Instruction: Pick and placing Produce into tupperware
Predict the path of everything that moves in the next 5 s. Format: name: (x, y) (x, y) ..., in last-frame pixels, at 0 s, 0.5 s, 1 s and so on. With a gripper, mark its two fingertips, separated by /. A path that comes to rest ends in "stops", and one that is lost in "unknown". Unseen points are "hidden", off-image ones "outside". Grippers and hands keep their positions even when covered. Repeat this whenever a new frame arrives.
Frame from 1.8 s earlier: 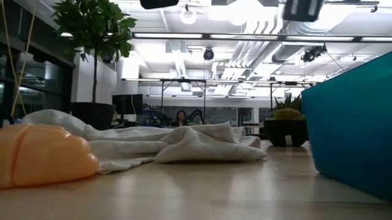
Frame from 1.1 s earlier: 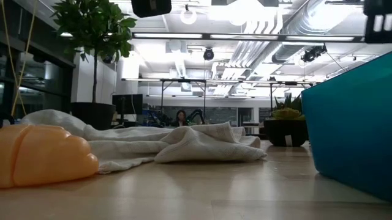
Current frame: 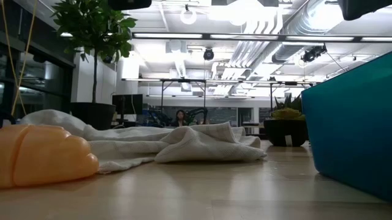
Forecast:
robot's left gripper: outside outside outside outside (25, 43)/outside (28, 50)/outside (56, 103)/(0, 58) (62, 118)/outside (57, 129)/outside (61, 136)/outside (60, 134)/outside

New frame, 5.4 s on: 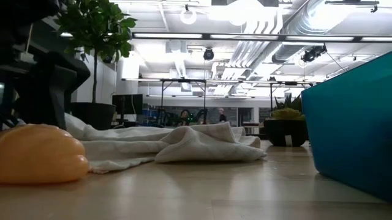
orange toy croissant: (36, 155) (39, 154) (37, 155) (33, 155) (42, 134) (56, 106) hidden hidden hidden hidden hidden
robot's left gripper: (65, 129)/outside (88, 134)/(1, 139) (78, 137)/outside (48, 143)/outside (55, 134)/outside (115, 57)/(63, 22) outside outside outside outside outside

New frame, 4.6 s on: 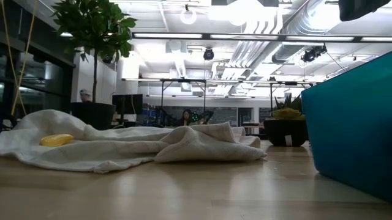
robot's left gripper: outside outside outside outside outside outside outside (181, 7)/outside outside outside outside
robot's right gripper: outside outside outside outside outside outside outside outside outside (391, 2)/outside (373, 57)/(381, 79)

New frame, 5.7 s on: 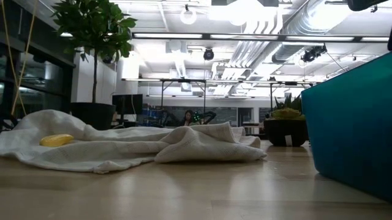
robot's left gripper: outside outside outside (9, 48)/(12, 31) (40, 81)/(49, 65) (48, 104)/(64, 95) (58, 113)/(78, 110) (50, 119)/(71, 119) (44, 121)/(64, 123) (45, 130)/(65, 131) (52, 130)/(66, 130)
robot's right gripper: outside outside outside outside outside outside/(245, 7) (241, 0)/(247, 9) outside/(255, 2) stops

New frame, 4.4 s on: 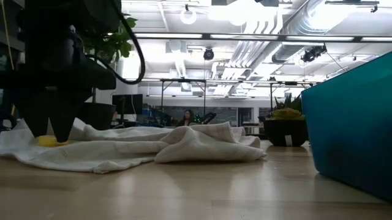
small yellow toy banana: (53, 141) (54, 142) (58, 141) (91, 127) (170, 66) hidden hidden hidden hidden hidden hidden
robot's left gripper: (42, 128)/(61, 130) (50, 130)/(67, 130) (60, 130)/(64, 130) (90, 126)/(91, 126) (170, 70)/(171, 68) outside outside outside stops
robot's right gripper: outside/(255, 2) outside/(255, 2) outside/(255, 2) outside/(254, 1) outside/(253, 4) outside outside outside outside outside outside

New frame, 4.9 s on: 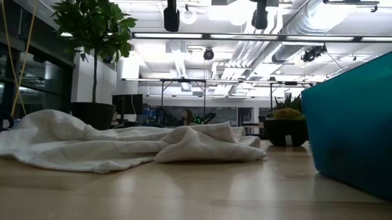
robot's left gripper: outside outside outside outside outside outside outside (144, 35)/outside (133, 48)/(132, 2) (128, 62)/(128, 23) (130, 61)/(129, 21)

